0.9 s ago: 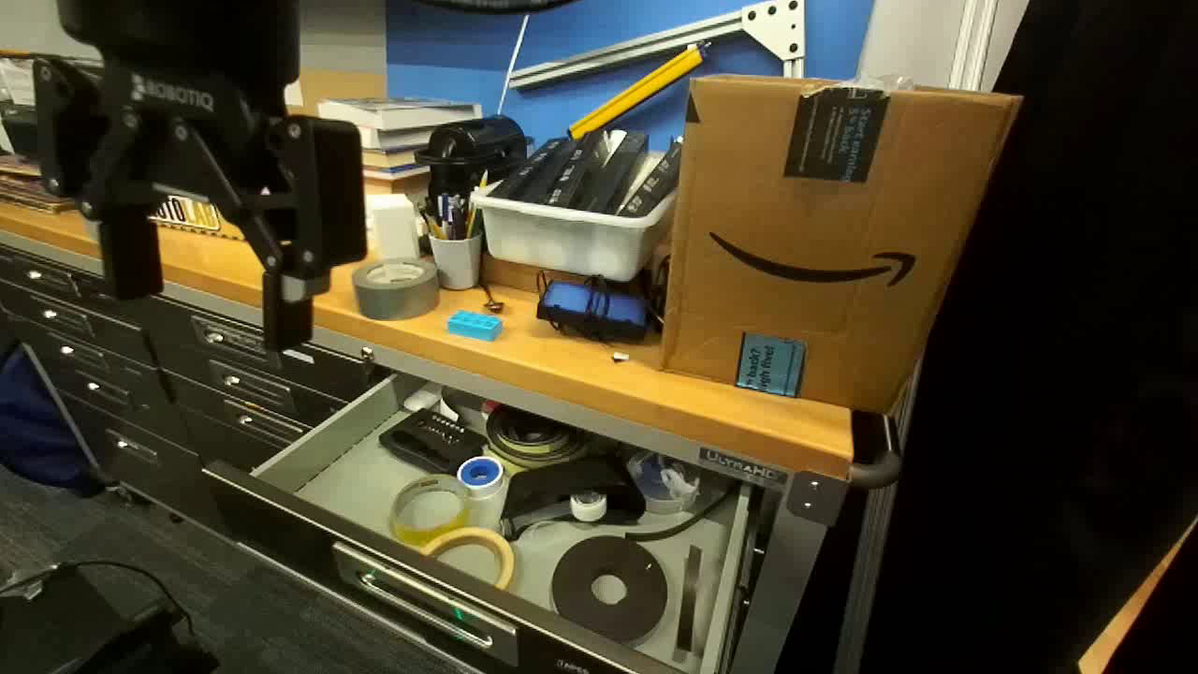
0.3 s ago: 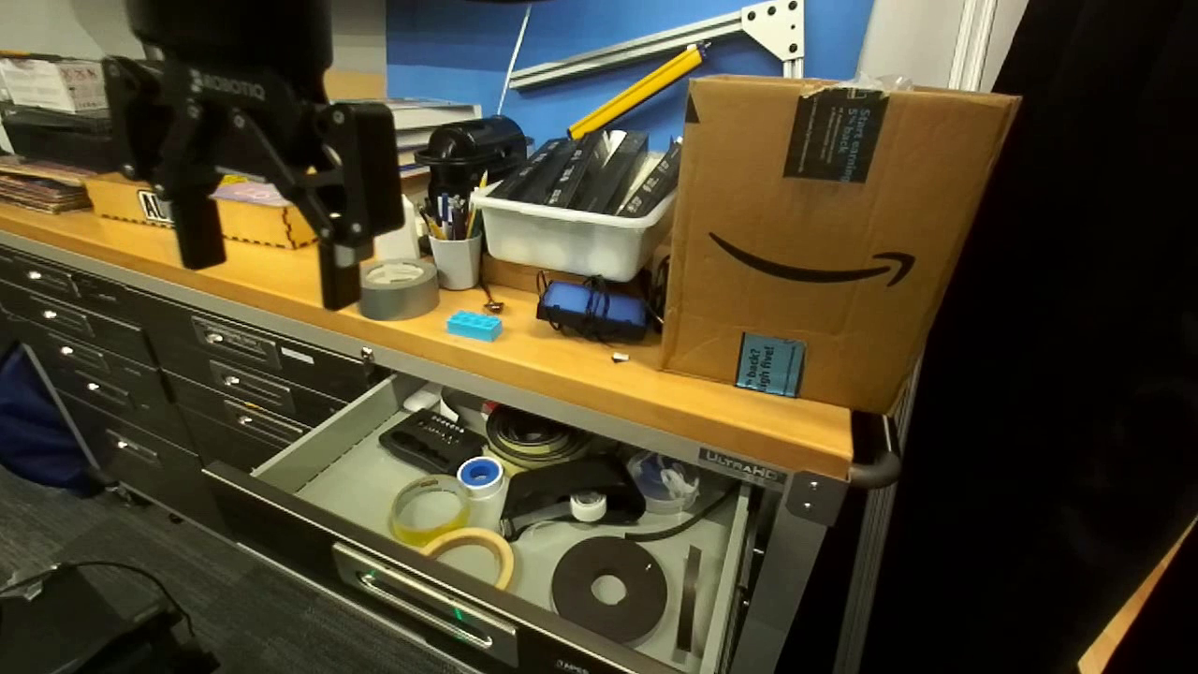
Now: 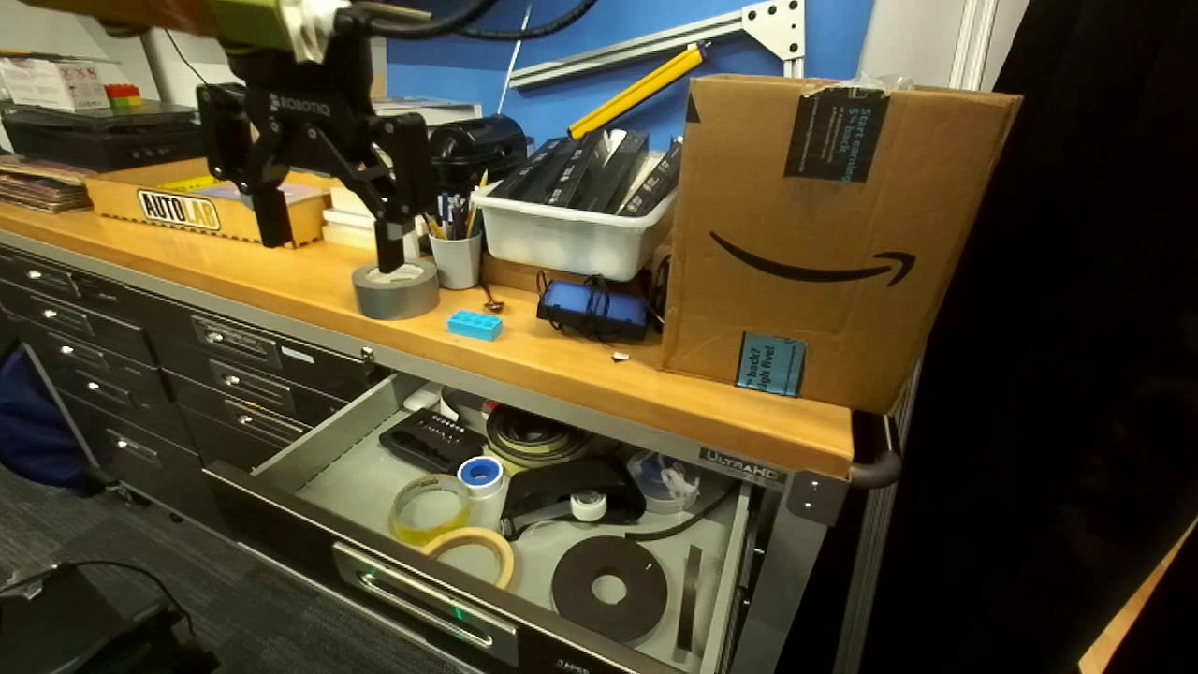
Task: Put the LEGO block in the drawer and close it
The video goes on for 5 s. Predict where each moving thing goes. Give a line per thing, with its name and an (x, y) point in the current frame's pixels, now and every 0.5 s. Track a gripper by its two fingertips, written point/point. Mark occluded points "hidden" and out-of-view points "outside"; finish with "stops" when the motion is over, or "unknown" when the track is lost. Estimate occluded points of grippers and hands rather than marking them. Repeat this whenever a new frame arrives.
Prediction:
blue LEGO block: (474, 326) (474, 326) (474, 326) (474, 326) (474, 326) (465, 343) (455, 368) (441, 450) (431, 509) hidden hidden
gripper: (390, 271)/(284, 249) (434, 292)/(349, 282) (475, 299)/(406, 292) (479, 327)/(416, 319) (503, 327)/(443, 322) (499, 336)/(456, 331) (483, 381)/(434, 371) (449, 485)/(399, 467) (443, 517)/(374, 482) (423, 622)/(346, 573) (452, 604)/(376, 579)

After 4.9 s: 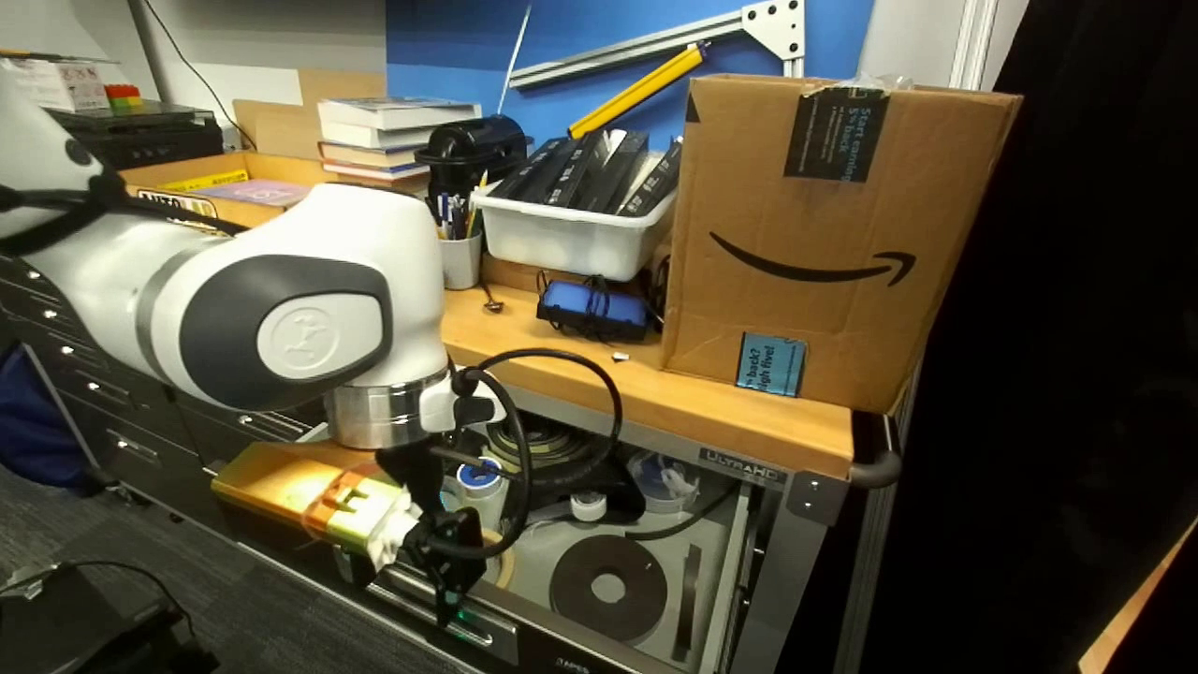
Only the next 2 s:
black metal drawer with grey interior: (502, 524) (525, 504) (546, 485) (564, 467) (575, 455)
gripper: (443, 620)/(366, 589) (446, 567)/(374, 555) (449, 513)/(385, 506) (478, 444)/(424, 438) (487, 413)/(436, 405)

